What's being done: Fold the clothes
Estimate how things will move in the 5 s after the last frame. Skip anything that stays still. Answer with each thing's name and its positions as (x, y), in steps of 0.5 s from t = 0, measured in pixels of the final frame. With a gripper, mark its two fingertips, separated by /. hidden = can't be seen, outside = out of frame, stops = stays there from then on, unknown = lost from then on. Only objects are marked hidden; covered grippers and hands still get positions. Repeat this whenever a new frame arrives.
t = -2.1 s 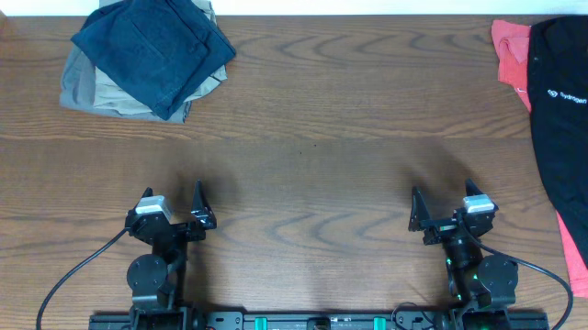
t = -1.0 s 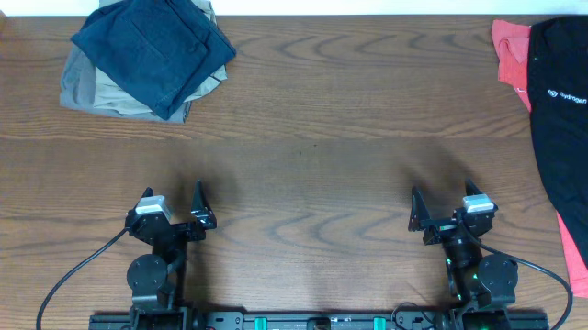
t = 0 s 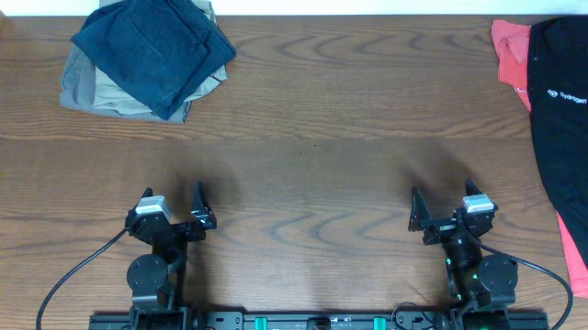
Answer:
robot's right gripper: (416, 189)/(464, 181) (413, 187)/(460, 177) (388, 208)/(414, 190) (411, 185)/(438, 170) (479, 74)/(528, 96) outside outside outside outside outside outside

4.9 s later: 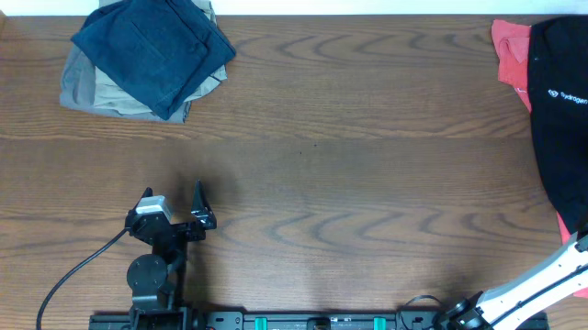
black shirt with white logo: (562, 112) (562, 112) (560, 112) (511, 119) (377, 138) (361, 148) (357, 152) stops
red shirt: (559, 126) (559, 126) (559, 126) (553, 126) (546, 126) stops
robot's right gripper: outside outside (525, 54)/(525, 54) (352, 59)/(352, 59) (225, 167)/(225, 167) (245, 184)/(265, 176) (367, 125)/(414, 134) (411, 112)/(454, 129) (385, 90)/(420, 105) (390, 97)/(411, 107) (378, 89)/(378, 89)

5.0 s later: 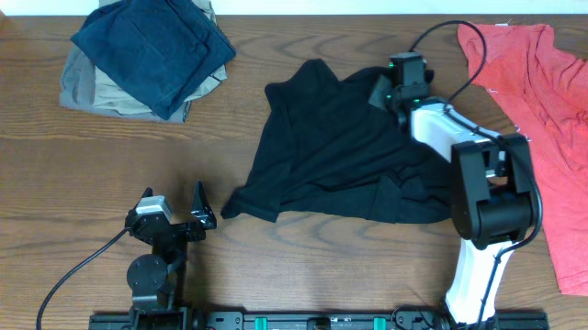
black shirt with white logo: (355, 151) (335, 156) (322, 150) (322, 150) (322, 150) (322, 150) (322, 150) (326, 149) (334, 148) (342, 155) (345, 160)
robot's right gripper: (378, 89)/(378, 89) (289, 78)/(289, 78) (275, 66)/(317, 66) (354, 101)/(396, 109) (356, 136)/(383, 138) (359, 150)/(378, 153) (371, 149)/(372, 150) (389, 148)/(389, 148) (445, 163)/(445, 163) (457, 187)/(458, 188) (445, 202)/(471, 215)

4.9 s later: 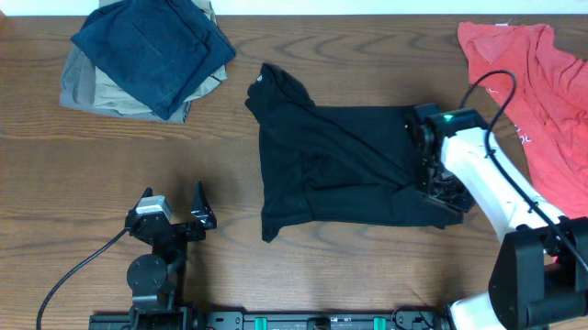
robot's left gripper: (155, 182)/(203, 180) (155, 182)/(203, 180) (156, 182)/(204, 180) (190, 182)/(224, 184) (204, 178)/(241, 184) (201, 182)/(240, 170) (222, 210)/(264, 192) (248, 218)/(289, 204) (285, 219)/(328, 220) (260, 208)/(303, 213) (288, 186)/(332, 192)
robot's right gripper: (448, 206)/(463, 213) (426, 179)/(467, 202) (456, 164)/(487, 198) (449, 161)/(478, 196) stops

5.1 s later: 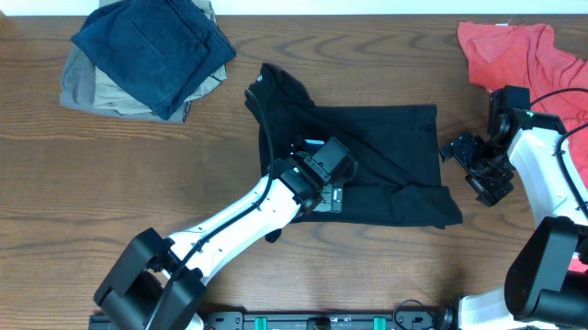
black shirt with white logo: (345, 160) (345, 160) (345, 160) (345, 160) (345, 160) (345, 160) (345, 161) (342, 167) (319, 187) stops
robot's left gripper: (297, 185)/(341, 191) (298, 199)/(339, 206) (298, 197)/(340, 204) (296, 202)/(336, 210) (303, 205)/(327, 209) (312, 205)/(318, 206) (305, 206)/(307, 206) (263, 196)/(264, 196) (216, 203)/(217, 203) stops
robot's right gripper: (448, 162)/(478, 197) (448, 162)/(478, 197) (448, 162)/(478, 197) (448, 162)/(478, 197) (448, 162)/(478, 197) (448, 162)/(478, 197) (448, 162)/(478, 197) (448, 162)/(478, 197) (448, 162)/(477, 197) (451, 141)/(478, 176) (413, 161)/(444, 191)

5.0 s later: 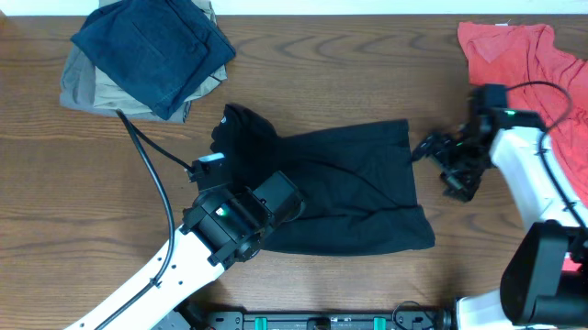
black shirt with white logo: (319, 187) (319, 187) (319, 187) (319, 187) (319, 187) (319, 187) (318, 188) (319, 189) (334, 185) (344, 168) (342, 108)
robot's left gripper: (218, 203)/(220, 203) (214, 206)/(216, 206) (212, 209)/(213, 209) (212, 209)/(213, 209) (211, 209)/(213, 209) (211, 210)/(213, 209) (209, 212)/(211, 211) (197, 192)/(198, 192) (164, 158)/(165, 158) (177, 113)/(179, 113) outside
robot's right gripper: (413, 161)/(444, 191) (401, 211)/(441, 228) (408, 234)/(449, 253) (409, 225)/(447, 247) (415, 228)/(440, 247) (417, 237)/(426, 244) (423, 244)/(423, 244) (465, 187)/(465, 187) (521, 150)/(521, 150) (524, 98)/(524, 98) (498, 32)/(498, 32)

